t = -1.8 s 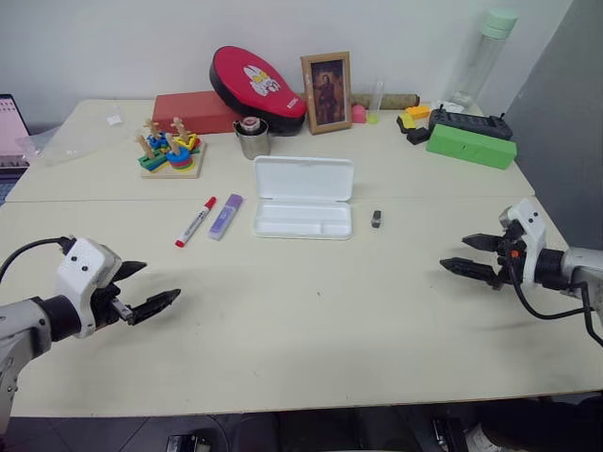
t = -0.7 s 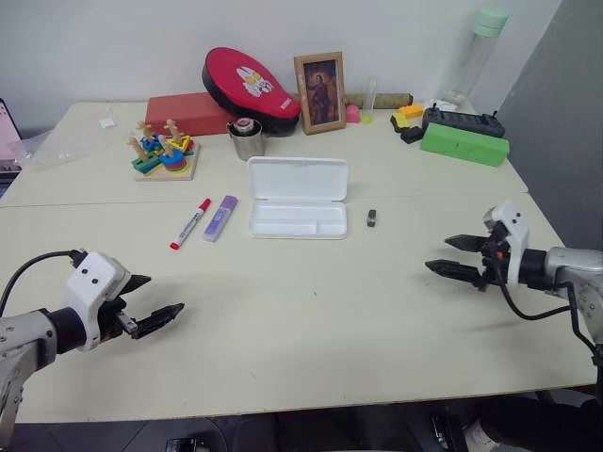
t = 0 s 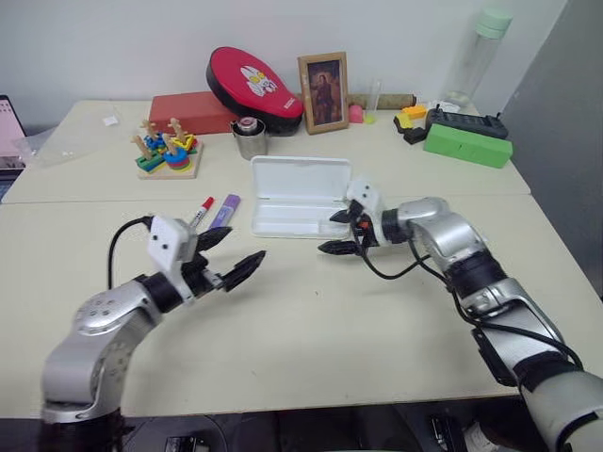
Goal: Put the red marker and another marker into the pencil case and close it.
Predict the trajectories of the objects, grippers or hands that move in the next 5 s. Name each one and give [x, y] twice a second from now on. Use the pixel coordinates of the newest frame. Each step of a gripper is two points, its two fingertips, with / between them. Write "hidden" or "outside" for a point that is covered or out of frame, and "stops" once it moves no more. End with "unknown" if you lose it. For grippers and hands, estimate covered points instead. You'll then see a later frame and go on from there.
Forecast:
white plastic pencil case: [301, 198] [301, 198] [299, 199] [290, 236] [285, 255] [285, 255] [285, 255] [285, 255] [292, 253] stops
red and white marker: [193, 222] [193, 222] [193, 222] [193, 222] [193, 222] [193, 222] [192, 222] [169, 211] [188, 187] [261, 237] [290, 260]
left gripper: [232, 228]/[266, 251] [243, 202]/[281, 222] [242, 207]/[280, 228] [226, 224]/[263, 246] [181, 226]/[221, 244] [161, 226]/[198, 239] [174, 231]/[195, 238] [161, 224]/[171, 227] [177, 201]/[185, 206] [244, 238]/[248, 248] [278, 225]/[286, 251]
right gripper: [329, 218]/[318, 248] [319, 231]/[316, 247] [315, 235]/[313, 243] [312, 272]/[312, 280] [305, 251]/[304, 278] [318, 194]/[307, 231] [330, 166]/[312, 203] [332, 152]/[315, 190] [343, 147]/[330, 188] [351, 161]/[339, 205] [357, 168]/[343, 212]

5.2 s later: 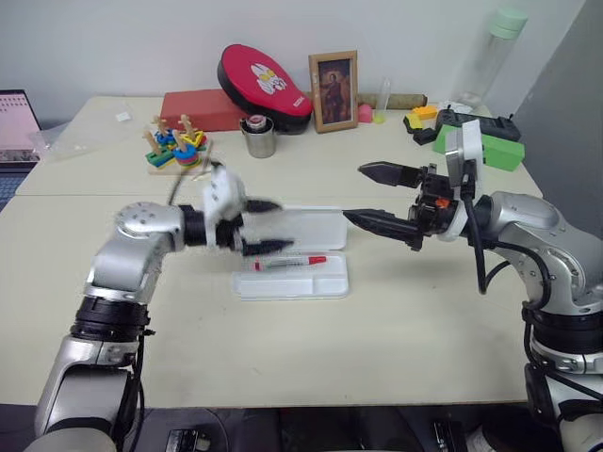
purple highlighter: hidden [231, 214] [231, 214] [230, 211] [240, 230] [260, 263] [273, 286] [276, 292] [276, 279] stops
small black and grey eraser: hidden [381, 219] [381, 219] [381, 219] [381, 219] [381, 219] [381, 219] hidden [380, 219] [371, 221] [348, 242]
left gripper: [282, 206]/[294, 242] [175, 156]/[215, 170] [212, 216]/[238, 232] [221, 214]/[234, 221] [233, 229]/[241, 240] [252, 257]/[256, 274] [266, 271]/[267, 295] [280, 250]/[282, 289] [312, 192]/[329, 235] [321, 176]/[346, 216] [294, 207]/[311, 250]
right gripper: [358, 169]/[343, 213] [339, 132]/[318, 169] [325, 141]/[306, 180] [327, 139]/[306, 178] [334, 142]/[314, 182] [347, 150]/[329, 189] [356, 156]/[338, 195] [367, 176]/[348, 206] [385, 209]/[373, 223] [375, 215]/[367, 221] [352, 237]/[347, 245]

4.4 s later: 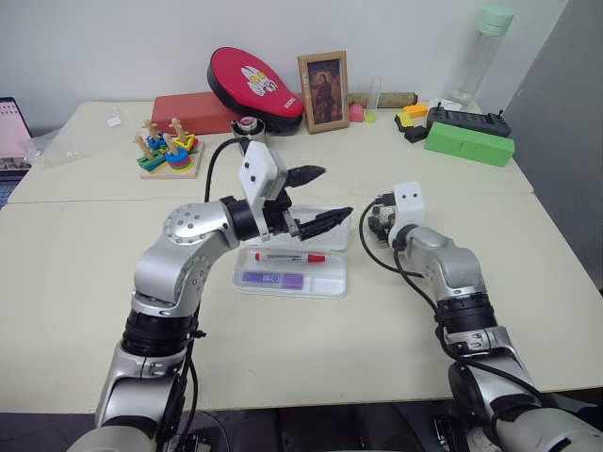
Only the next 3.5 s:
white plastic pencil case: [292, 251] [294, 251] [295, 251] [296, 250] [295, 251] [293, 251] [292, 263] [290, 273]
small black and grey eraser: [376, 217] [352, 237] [329, 258] [322, 283] [328, 284] [328, 284] [328, 284] hidden
left gripper: [326, 169]/[353, 209] [300, 201]/[318, 243] [273, 232]/[283, 277] [265, 244]/[272, 290] [262, 233]/[273, 276] [234, 186]/[261, 217] [227, 187]/[256, 220] [236, 213]/[261, 249]
right gripper: [380, 211]/[371, 217] [357, 233]/[351, 241] [333, 254]/[330, 264] [327, 277]/[323, 290] [330, 258]/[325, 280] [335, 176]/[322, 190] [311, 208]/[306, 214] [299, 260]/[298, 264]

